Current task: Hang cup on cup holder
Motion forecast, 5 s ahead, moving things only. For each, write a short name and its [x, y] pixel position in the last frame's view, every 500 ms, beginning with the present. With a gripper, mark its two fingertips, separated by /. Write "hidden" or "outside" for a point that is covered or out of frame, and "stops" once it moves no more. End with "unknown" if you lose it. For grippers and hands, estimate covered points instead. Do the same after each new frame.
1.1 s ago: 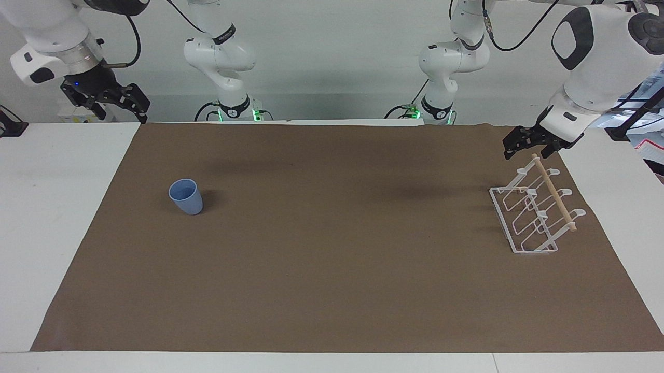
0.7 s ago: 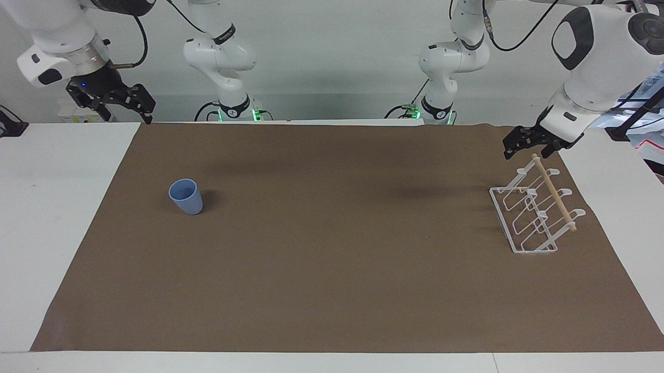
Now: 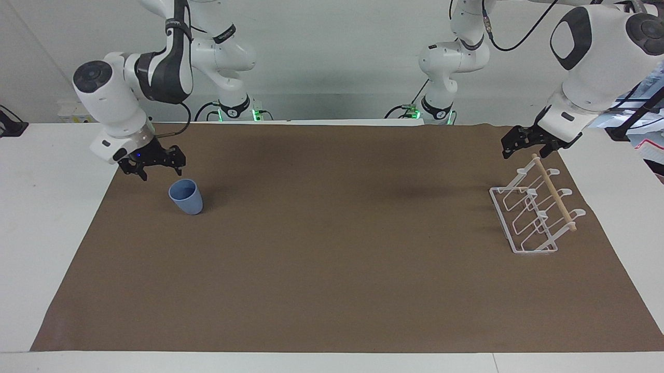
blue cup: [187, 197] [187, 197] [192, 195] [230, 185] [317, 165] [368, 153] [387, 146] [389, 146] [399, 149] [466, 169] [532, 185]
robot's left gripper: [507, 155]/[542, 154] [504, 150]/[539, 149] [504, 150]/[539, 149] [500, 153]/[531, 146] [456, 151]/[469, 130] [421, 158]/[417, 130] [400, 158]/[397, 131] [384, 161]/[383, 139] [387, 163]/[386, 141] [464, 184]/[461, 162] [542, 200]/[542, 173]
robot's right gripper: [146, 178]/[178, 173] [156, 196]/[181, 191] [170, 198]/[177, 197] [218, 189]/[219, 188] [309, 170]/[310, 170] [366, 155]/[367, 155] [376, 148]/[377, 148] [377, 148]/[378, 147] [362, 156]/[373, 151] [219, 177]/[242, 172] [132, 136]/[169, 139]

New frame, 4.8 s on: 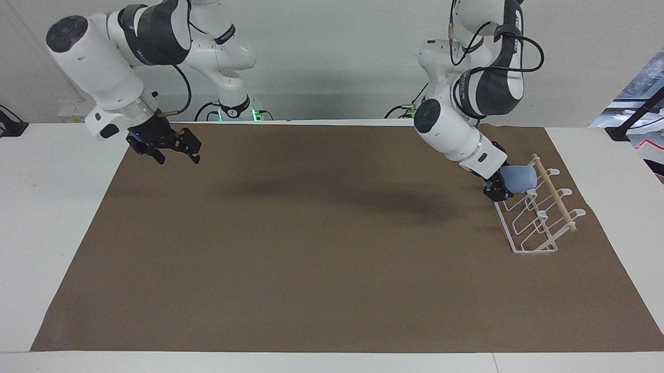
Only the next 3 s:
blue cup: [515, 179] [558, 195] [555, 204] [541, 215] [531, 221] stops
robot's left gripper: [510, 195]/[509, 171] [565, 212]/[561, 184] [569, 217]/[562, 191] [557, 230]/[550, 201] [565, 210]/[556, 178] [537, 189]/[550, 158] [508, 170]/[540, 159]
robot's right gripper: [164, 160]/[197, 160] [116, 113]/[153, 117] [118, 120]/[157, 122] stops

